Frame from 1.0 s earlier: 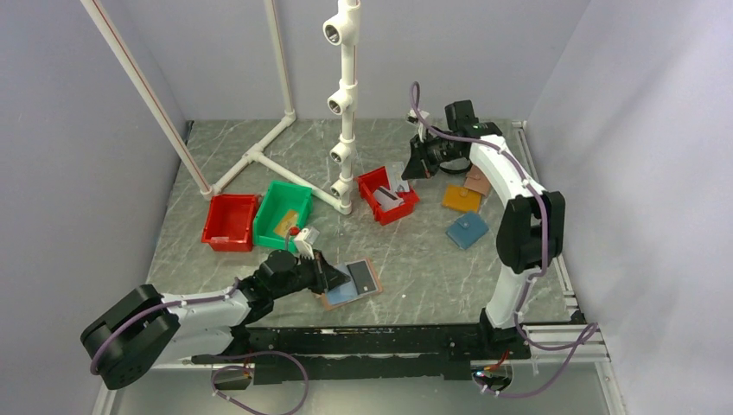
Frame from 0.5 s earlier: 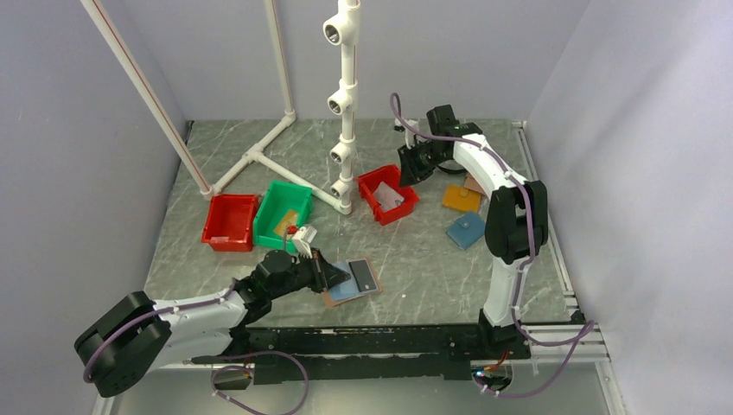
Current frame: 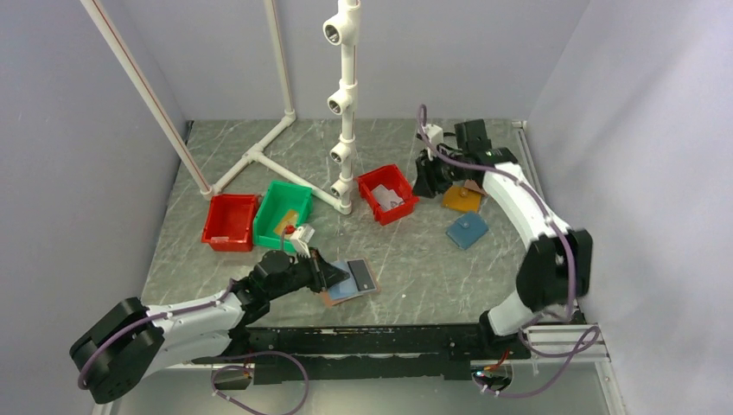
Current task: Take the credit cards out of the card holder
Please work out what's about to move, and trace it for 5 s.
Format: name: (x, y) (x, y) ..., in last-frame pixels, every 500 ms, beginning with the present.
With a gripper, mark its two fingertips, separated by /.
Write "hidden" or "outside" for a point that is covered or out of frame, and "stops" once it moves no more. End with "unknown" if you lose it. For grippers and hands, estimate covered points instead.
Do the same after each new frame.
open brown card holder: (349, 282) (350, 279) (355, 275) (362, 272) (368, 272) stops
robot's left gripper: (348, 274)/(348, 274) (350, 272)/(350, 272) (359, 265)/(359, 265) (371, 262)/(371, 262) (371, 264)/(371, 264) (365, 269)/(365, 269) (346, 268)/(355, 268) (317, 253)/(342, 254) (297, 222)/(327, 226) (288, 214)/(319, 227) (277, 213)/(308, 226)
robot's right gripper: (412, 193)/(419, 187) (414, 216)/(420, 203) (413, 215)/(418, 201) (413, 217)/(417, 203) (414, 221)/(418, 207) (414, 222)/(419, 209) (414, 223)/(419, 209) (416, 230)/(420, 215) (421, 232)/(424, 215) (425, 232)/(429, 215) (429, 231)/(434, 214)

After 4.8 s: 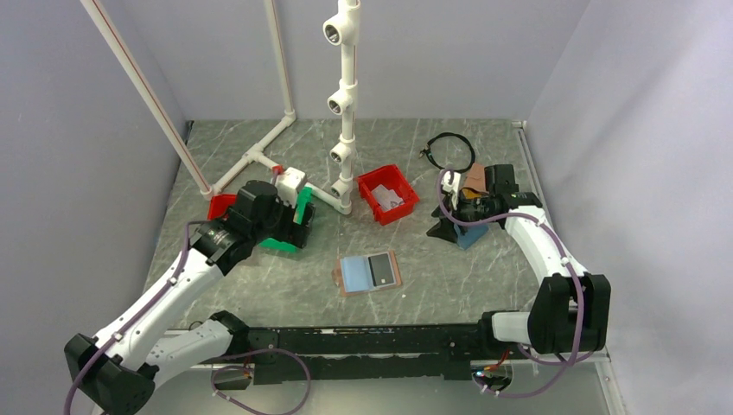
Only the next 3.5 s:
robot's left gripper: (279, 214)/(310, 228) (273, 212)/(305, 224) (269, 210)/(301, 222) (268, 210)/(300, 221) stops
robot's right gripper: (428, 233)/(432, 216) (431, 231)/(436, 213) (452, 206)/(470, 185) (468, 187)/(494, 175) (482, 178)/(509, 173) (486, 173)/(513, 172) (486, 174)/(512, 174) (491, 176)/(516, 176)

